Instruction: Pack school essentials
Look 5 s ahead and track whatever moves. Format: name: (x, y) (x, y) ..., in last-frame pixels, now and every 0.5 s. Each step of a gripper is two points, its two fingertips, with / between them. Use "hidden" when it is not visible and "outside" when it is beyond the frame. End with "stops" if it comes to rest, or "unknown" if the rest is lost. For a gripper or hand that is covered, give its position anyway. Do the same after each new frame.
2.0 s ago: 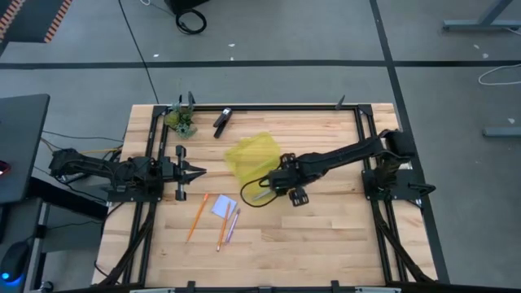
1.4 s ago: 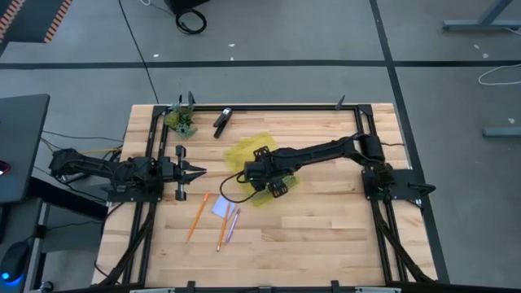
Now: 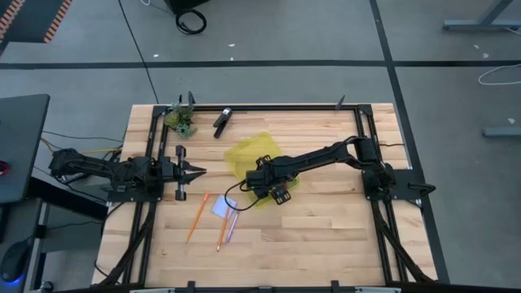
robot's left gripper: (207, 170)/(207, 172) (207, 170)/(207, 172) (207, 170)/(207, 172) (207, 170)/(207, 172) (207, 170)/(207, 172) (207, 170)/(207, 172) (207, 170)/(207, 172) (207, 170)/(207, 172) (207, 170)/(207, 171) (210, 175)/(210, 175) (209, 185)/(209, 186)
robot's right gripper: (274, 190)/(267, 174) (274, 189)/(267, 174) (277, 187)/(269, 169) (285, 179)/(278, 160) (290, 174)/(288, 153) (295, 165)/(299, 143) (304, 159)/(309, 140) (312, 164)/(314, 147) (316, 166)/(317, 153) (317, 161)/(318, 153) (317, 160)/(318, 153)

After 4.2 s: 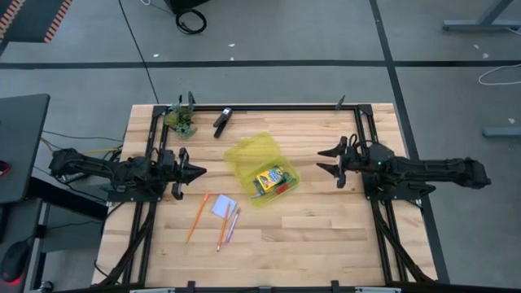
robot's left gripper: (207, 170)/(207, 171) (211, 177)/(211, 177) (207, 190)/(207, 190) (199, 195)/(199, 195) (198, 198)/(201, 201) (200, 205)/(205, 208) stops

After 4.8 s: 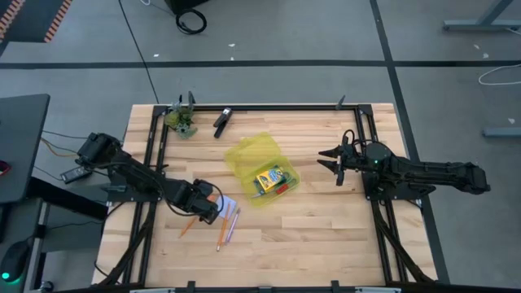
orange pencil: (198, 216) (197, 216) (197, 216) (200, 212) (204, 206) (210, 200) (216, 196) (219, 195) (220, 195) (226, 192) (229, 191)
robot's left gripper: (204, 207)/(205, 208) (204, 207)/(205, 208) (204, 207)/(205, 207) (204, 205)/(205, 205) (208, 199)/(209, 199) (218, 191)/(219, 192) (225, 184)/(226, 185) (227, 186)/(228, 187) (228, 187)/(229, 188) (236, 184)/(236, 185) (239, 184)/(240, 185)

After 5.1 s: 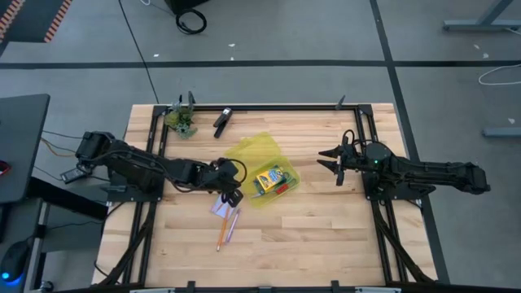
orange pencil: (230, 190) (237, 188) (244, 185) (249, 183) (253, 180) (257, 179) (263, 181) (266, 185) (270, 187) (272, 188) (274, 189)
robot's left gripper: (239, 184)/(240, 185) (246, 179)/(247, 180) (256, 178)/(256, 179) (259, 175)/(260, 176) (263, 170)/(263, 171) (271, 166)/(271, 167) (276, 174)/(277, 175) (278, 177)/(278, 178) (279, 180)/(281, 184) (276, 184)/(278, 189) (269, 187)/(270, 192)

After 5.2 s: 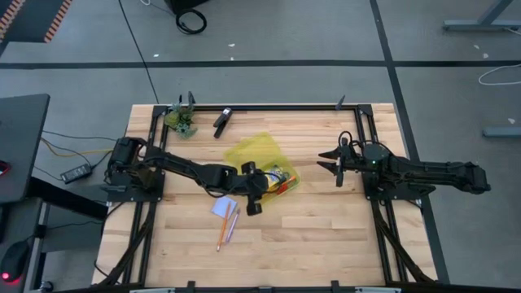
robot's left gripper: (266, 188)/(267, 192) (256, 188)/(256, 192) (244, 187)/(244, 190) (231, 199)/(232, 203) (226, 209)/(226, 213) (223, 217)/(224, 219) (219, 224)/(221, 226) (220, 226)/(222, 227) (222, 224)/(226, 226) stops

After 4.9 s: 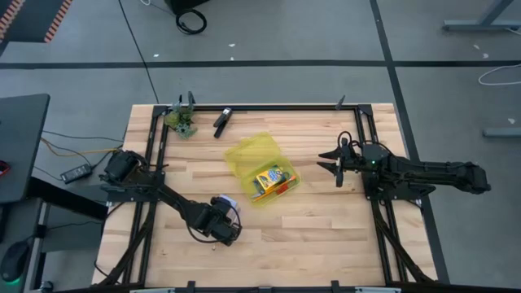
robot's left gripper: (224, 223)/(227, 224) (224, 223)/(225, 224) (224, 223)/(225, 224) (220, 217)/(221, 218) (224, 211)/(225, 212) (226, 205)/(227, 206) (227, 204)/(228, 205) (229, 204)/(230, 206) (229, 204)/(230, 205) (233, 201)/(233, 202) (239, 197)/(239, 199)

